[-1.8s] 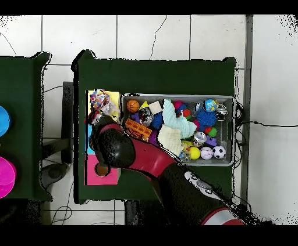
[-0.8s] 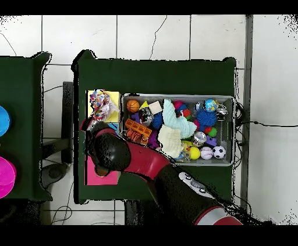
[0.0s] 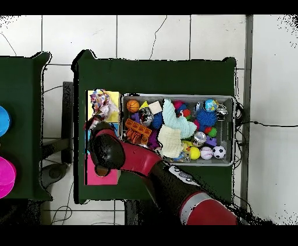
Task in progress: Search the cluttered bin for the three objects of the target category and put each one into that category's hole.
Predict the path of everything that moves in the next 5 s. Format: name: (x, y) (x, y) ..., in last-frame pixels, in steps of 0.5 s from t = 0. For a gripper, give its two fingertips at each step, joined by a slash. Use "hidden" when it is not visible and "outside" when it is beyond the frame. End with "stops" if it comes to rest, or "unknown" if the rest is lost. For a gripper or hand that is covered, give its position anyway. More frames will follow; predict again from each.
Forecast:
polka-dot cloth: (103, 105) (103, 104) (103, 103) (103, 103) (103, 103) (102, 103) (102, 103) (103, 103) (103, 102) (104, 102) (110, 99)
gripper: (100, 117)/(100, 117) (99, 115)/(99, 115) (101, 110)/(101, 110) (106, 110)/(106, 110) (107, 108)/(107, 108) (108, 104)/(108, 104) (108, 104)/(108, 104) (108, 105)/(108, 105) (108, 107)/(108, 107) (109, 108)/(109, 108) (116, 109)/(116, 109)

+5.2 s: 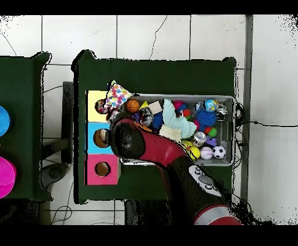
gripper: (120, 109)/(120, 109) (118, 115)/(118, 115) (118, 113)/(118, 113) (117, 113)/(117, 113) (117, 113)/(117, 113) (117, 113)/(117, 113) (117, 114)/(117, 114) (117, 114)/(117, 114) (117, 114)/(117, 114) (117, 115)/(117, 115) (116, 119)/(116, 119)

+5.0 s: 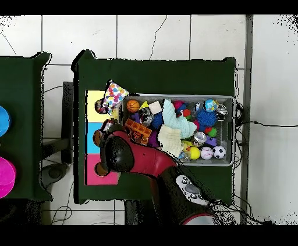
gripper: (116, 119)/(116, 119) (117, 121)/(117, 121) (123, 121)/(123, 121) (126, 121)/(126, 121) (129, 121)/(129, 121) (136, 113)/(136, 113) (146, 100)/(146, 100) (149, 91)/(149, 91) (149, 89)/(149, 89) (143, 87)/(143, 87) (141, 81)/(141, 81)

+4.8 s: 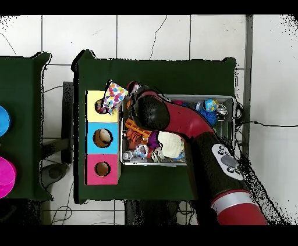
polka-dot cloth: (112, 98) (112, 98) (112, 98) (112, 98) (112, 98) (111, 98) (110, 98) (108, 99) (104, 100) (101, 103) (99, 106)
gripper: (141, 84)/(141, 84) (142, 77)/(142, 77) (139, 73)/(139, 73) (139, 73)/(139, 73) (137, 74)/(137, 74) (133, 82)/(133, 82) (129, 88)/(129, 88) (125, 93)/(125, 93) (118, 96)/(118, 96) (112, 104)/(112, 104) (110, 108)/(110, 108)

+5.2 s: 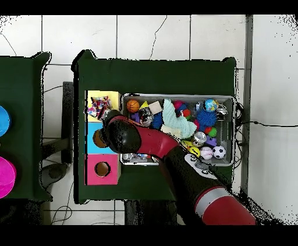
polka-dot cloth: (99, 107) (98, 108) (99, 108) (100, 109) (103, 103) stops
gripper: (109, 108)/(110, 108) (109, 109)/(109, 109) (109, 109)/(109, 109) (110, 111)/(110, 111) (117, 119)/(117, 119) (121, 121)/(121, 121) (125, 126)/(125, 126) (130, 128)/(130, 128) (129, 119)/(129, 119) (122, 105)/(122, 105) (111, 99)/(111, 99)

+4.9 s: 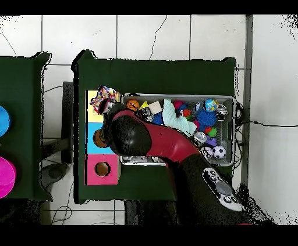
gripper: (114, 100)/(114, 100) (106, 97)/(106, 97) (102, 98)/(102, 98) (102, 104)/(102, 104) (107, 107)/(107, 107) (108, 104)/(108, 104) (108, 101)/(108, 101) (108, 100)/(108, 100) (108, 99)/(108, 99) (108, 100)/(108, 100) (108, 102)/(108, 102)

